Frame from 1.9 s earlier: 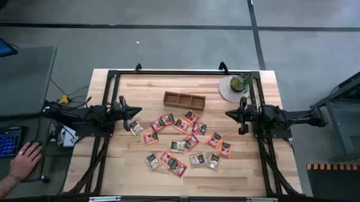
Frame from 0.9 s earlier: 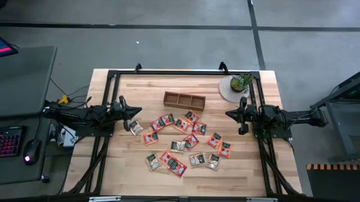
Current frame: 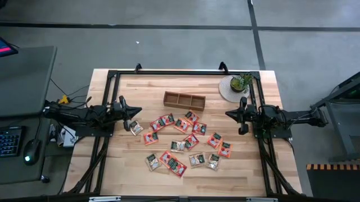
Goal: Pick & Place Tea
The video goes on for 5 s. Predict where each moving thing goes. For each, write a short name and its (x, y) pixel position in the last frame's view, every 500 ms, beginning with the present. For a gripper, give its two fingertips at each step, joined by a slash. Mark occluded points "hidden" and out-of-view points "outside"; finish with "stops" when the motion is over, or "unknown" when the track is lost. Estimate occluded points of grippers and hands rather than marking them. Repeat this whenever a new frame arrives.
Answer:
robot's right gripper: (225, 113)/(225, 113) (225, 113)/(225, 113) (225, 113)/(225, 113) (226, 113)/(226, 112) (230, 107)/(230, 106) (227, 123)/(228, 122) (221, 132)/(225, 132) (222, 136)/(227, 135) (220, 138)/(225, 137) (218, 140)/(222, 139) (219, 139)/(222, 139)

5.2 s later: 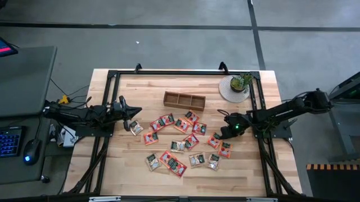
orange tea packet: (214, 140) (211, 136) (207, 128) (204, 115) (201, 102) (198, 99) stops
robot's right gripper: (220, 139)/(221, 139) (218, 136)/(218, 136) (212, 127)/(212, 127) (211, 103)/(211, 103) (208, 95)/(208, 95) (203, 97)/(203, 97) stops

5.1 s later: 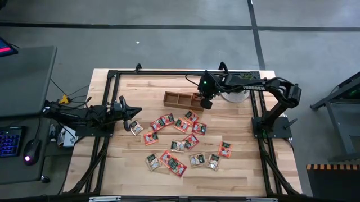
robot's right gripper: (202, 95)/(202, 95) (202, 96)/(202, 96) (202, 96)/(202, 94) (204, 93)/(206, 89) (221, 122)/(223, 117) (225, 142)/(227, 136) (224, 144)/(225, 136) (224, 146)/(226, 138) (225, 148)/(227, 140) (224, 147)/(226, 141) (222, 146)/(223, 142)

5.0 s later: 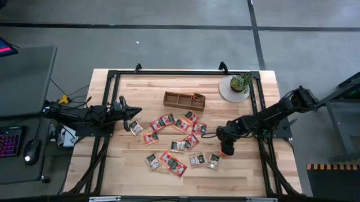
robot's right gripper: (222, 146)/(223, 142) (222, 147)/(223, 142) (222, 146)/(222, 140) (224, 150)/(224, 143) (224, 150)/(224, 144) (222, 147)/(222, 145) (220, 144)/(220, 144) (211, 128)/(211, 128) (201, 99)/(201, 99) (197, 94)/(197, 94) (198, 94)/(198, 94)

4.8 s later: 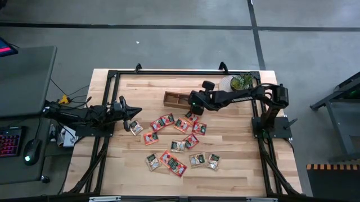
robot's right gripper: (197, 94)/(197, 94) (197, 95)/(198, 94) (197, 96)/(199, 92) (198, 95)/(201, 90) (203, 106)/(206, 101) (206, 123)/(209, 120) (206, 127)/(212, 123) (204, 124)/(209, 121) (204, 127)/(210, 126) (202, 129)/(209, 128) (200, 131)/(207, 130)

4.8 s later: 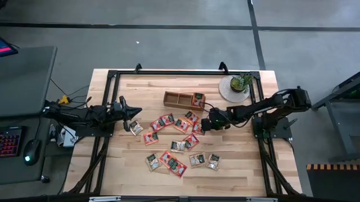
red tea packet: (199, 128) (199, 128) (198, 128) (198, 128) (197, 125) (198, 116) (197, 96) (188, 89) (186, 91) (185, 94) (185, 98)
robot's right gripper: (202, 130)/(209, 130) (199, 130)/(206, 130) (202, 129)/(206, 129) (203, 128)/(203, 128) (201, 125)/(201, 125) (201, 115)/(201, 115) (202, 95)/(202, 95) (191, 86)/(191, 86) (186, 90)/(186, 90) (185, 92)/(185, 92) (188, 96)/(188, 96)

